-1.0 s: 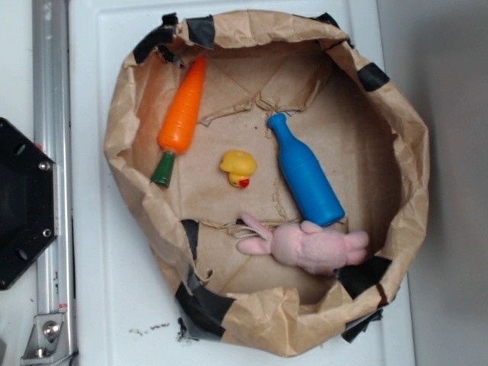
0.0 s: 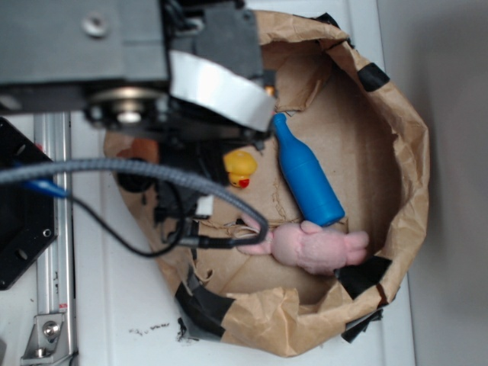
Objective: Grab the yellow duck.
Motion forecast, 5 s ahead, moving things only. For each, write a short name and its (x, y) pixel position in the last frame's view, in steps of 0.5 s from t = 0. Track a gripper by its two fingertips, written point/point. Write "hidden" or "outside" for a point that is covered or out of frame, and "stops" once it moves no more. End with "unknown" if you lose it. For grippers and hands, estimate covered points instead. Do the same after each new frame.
yellow rubber duck: (239, 168) (239, 168) hidden hidden (239, 168) (240, 168) hidden hidden hidden (246, 155) (234, 157)
orange toy carrot: (180, 119) (180, 119) (180, 119) (180, 119) (180, 119) (185, 120) (210, 124) (200, 125) (203, 130) stops
pink plush bunny: (307, 246) (307, 246) (307, 246) (307, 246) (307, 246) (307, 249) (309, 262) stops
black robot gripper: (192, 197)/(200, 113) (231, 189)/(242, 130) (234, 189)/(245, 135) (233, 189)/(244, 136) (230, 181)/(240, 128) (237, 200)/(252, 148) (221, 214)/(241, 158) (219, 214)/(239, 157) (249, 206)/(265, 153) (265, 189)/(279, 144) (249, 197)/(266, 146)

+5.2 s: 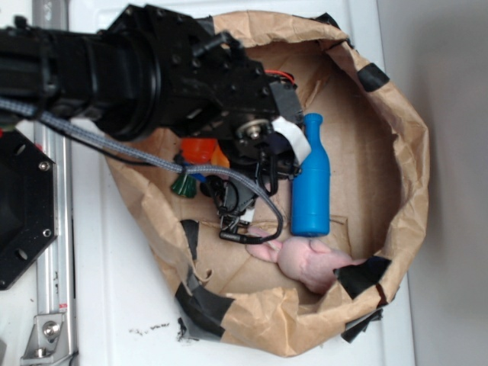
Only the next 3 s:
black robot gripper: (239, 203)/(258, 148) (237, 203)/(256, 148) (236, 202)/(254, 149) (226, 200)/(246, 144) (223, 185)/(238, 145) (224, 177)/(236, 148) (240, 178)/(249, 148)

